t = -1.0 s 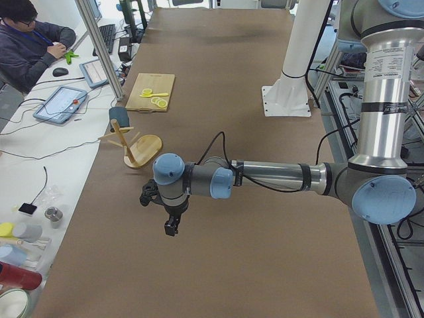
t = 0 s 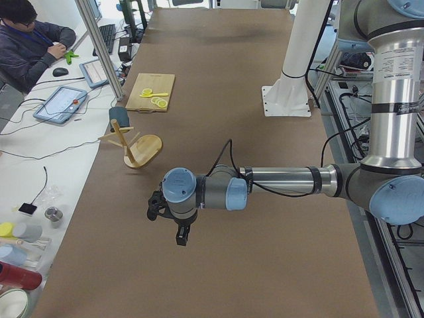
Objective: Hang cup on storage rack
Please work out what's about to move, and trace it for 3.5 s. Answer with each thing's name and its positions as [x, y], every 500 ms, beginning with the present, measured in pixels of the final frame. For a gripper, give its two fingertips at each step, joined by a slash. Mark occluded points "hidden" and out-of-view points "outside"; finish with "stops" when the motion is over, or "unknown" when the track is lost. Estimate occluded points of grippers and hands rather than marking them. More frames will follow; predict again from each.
robot's left gripper: [185, 239]/[190, 214] [187, 237]/[192, 212] [190, 235]/[195, 210] [190, 234]/[195, 209] [189, 231]/[195, 207] stops

